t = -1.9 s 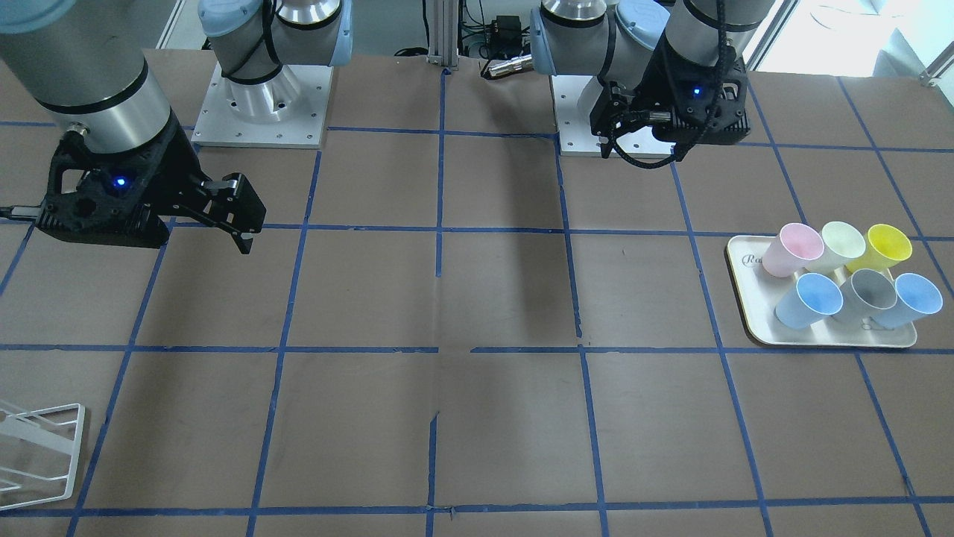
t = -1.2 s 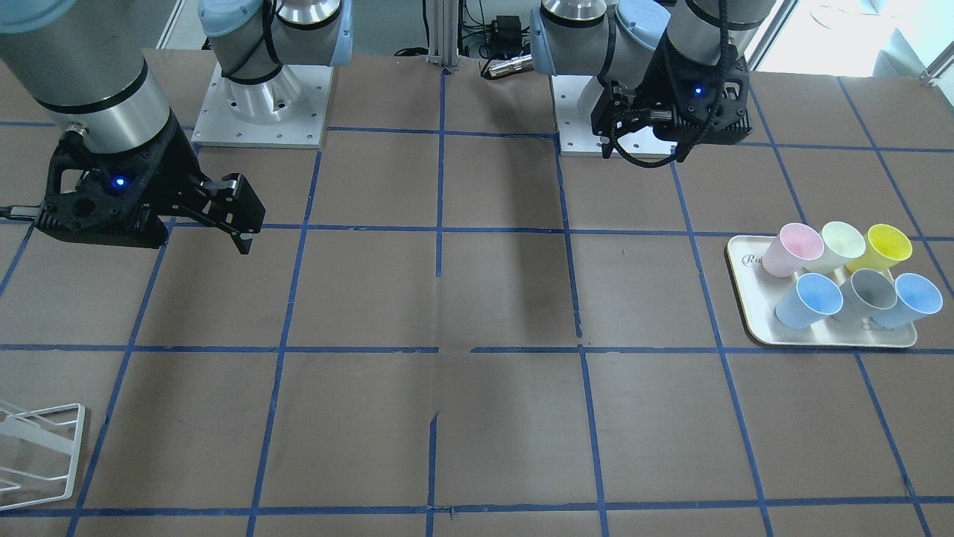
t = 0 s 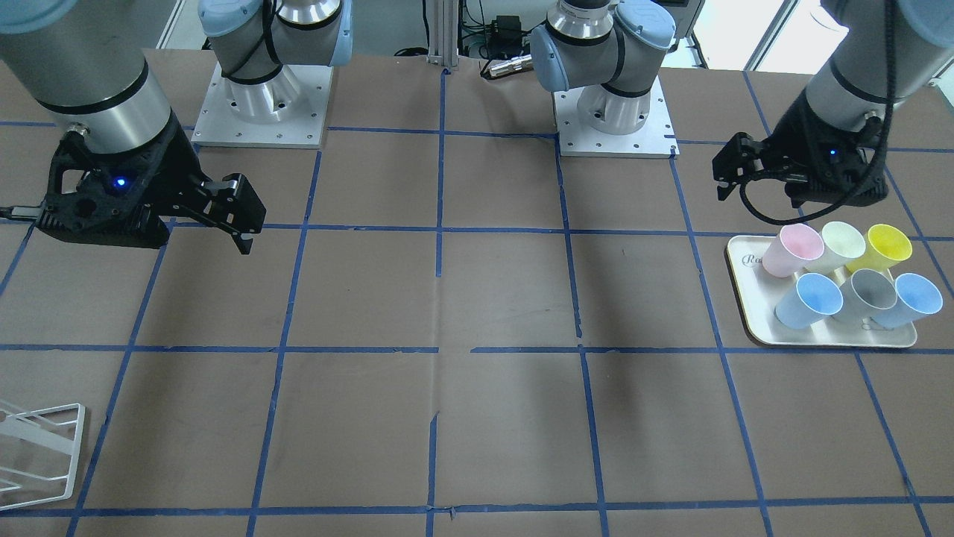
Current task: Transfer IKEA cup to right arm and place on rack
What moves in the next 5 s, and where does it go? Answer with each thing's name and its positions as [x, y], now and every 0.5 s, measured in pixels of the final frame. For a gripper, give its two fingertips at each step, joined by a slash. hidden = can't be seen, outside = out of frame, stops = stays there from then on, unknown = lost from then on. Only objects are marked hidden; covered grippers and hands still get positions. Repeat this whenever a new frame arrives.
light blue cup: [808, 301] [808, 301] [808, 301] [808, 301] [808, 301] [805, 302] [795, 303] [785, 304] [700, 294] [596, 281] [505, 211]
robot's left gripper: [790, 202]/[723, 196] [870, 231]/[806, 215] [892, 278]/[833, 259] [880, 311]/[832, 292] [862, 319]/[818, 299] [845, 317]/[807, 298] [826, 307]/[824, 306] [813, 310]/[811, 310] [752, 311]/[751, 310] [621, 291]/[620, 290] [502, 223]/[500, 222]
robot's right gripper: [244, 244]/[165, 239] [244, 244]/[165, 240] [244, 244]/[165, 240] [245, 244]/[167, 240] [246, 244]/[167, 240] [246, 245]/[167, 241] [246, 247]/[168, 243] [246, 249]/[168, 244] [247, 248]/[168, 244] [241, 248]/[162, 245] [199, 247]/[119, 263]

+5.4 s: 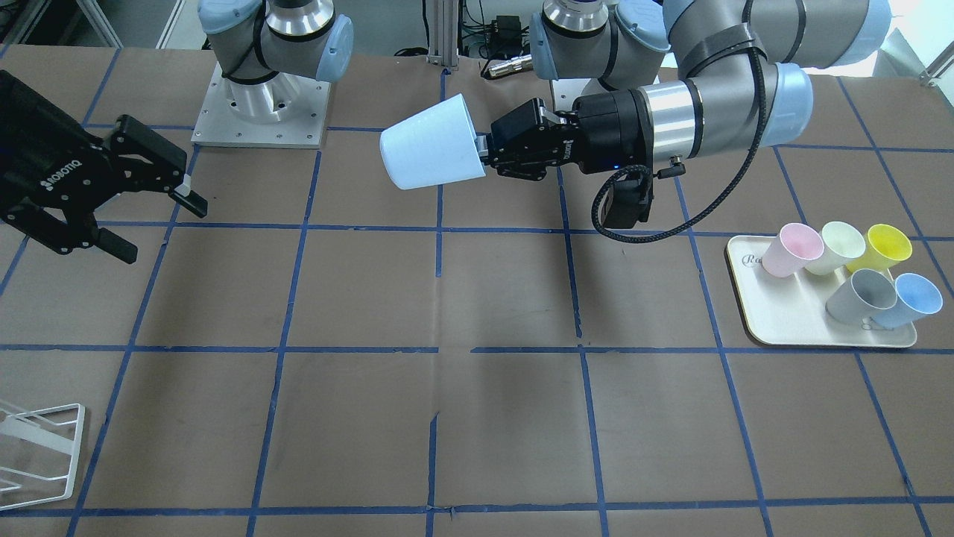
light blue cup: [432, 145] [388, 80] [371, 42] [370, 22] [372, 12] stops
robot's left gripper: [450, 158]/[450, 157] [404, 90]/[403, 89] [390, 60]/[390, 59] [390, 40]/[389, 38] [388, 24]/[388, 22] [390, 32]/[389, 30] stops
robot's right gripper: [203, 212]/[139, 252] [262, 127]/[231, 189] [293, 37]/[274, 98] [301, 19]/[284, 81] [314, 0]/[300, 60] outside/[313, 39] outside/[321, 35] outside/[328, 34] outside/[334, 42] outside/[349, 40] outside/[357, 39]

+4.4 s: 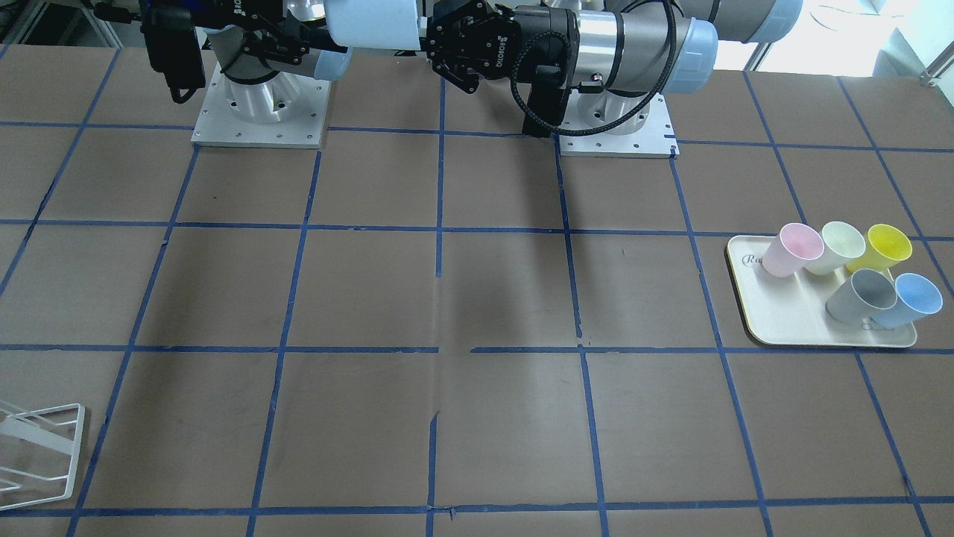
light blue cup: [374, 15] [375, 16] [375, 16] [375, 16] [374, 16] [308, 67] [190, 157] [73, 247] hidden hidden hidden
robot's left gripper: [389, 35]/[389, 33] [389, 35]/[389, 33] [389, 34]/[389, 32] [389, 37]/[389, 30] [403, 60]/[399, 4] [441, 112]/[428, 61] [504, 172]/[471, 147] [602, 196]/[551, 191] [690, 163]/[626, 165] [695, 164]/[631, 166] [684, 168]/[621, 168]
robot's right gripper: outside/[346, 40] outside/[357, 40] outside/[362, 38] outside/[362, 37] outside/[362, 37] outside/[342, 47] [261, 90]/[240, 126] [100, 233]/[48, 249] outside outside outside

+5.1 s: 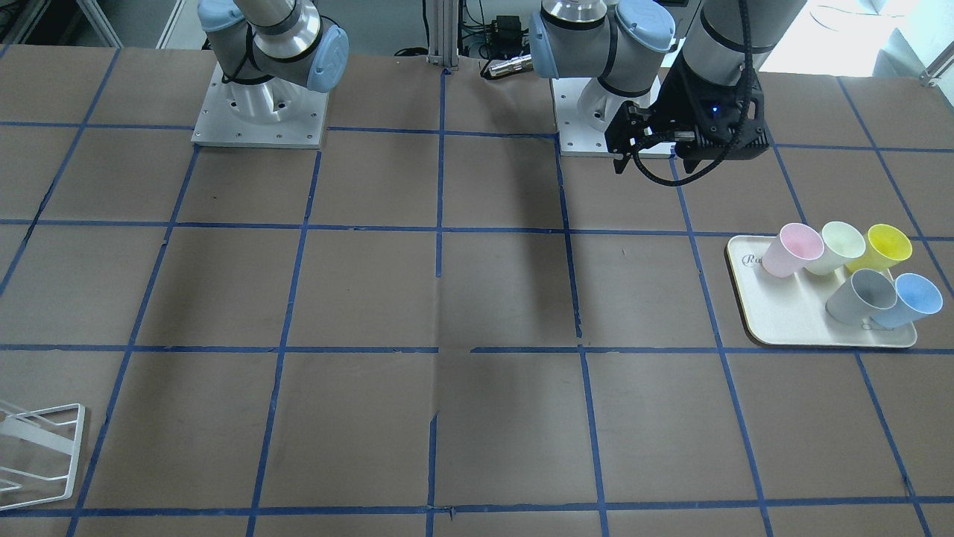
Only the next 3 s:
robot's right gripper: outside outside outside outside [115, 294]/[32, 299] [246, 229]/[167, 224] [239, 231]/[158, 224]

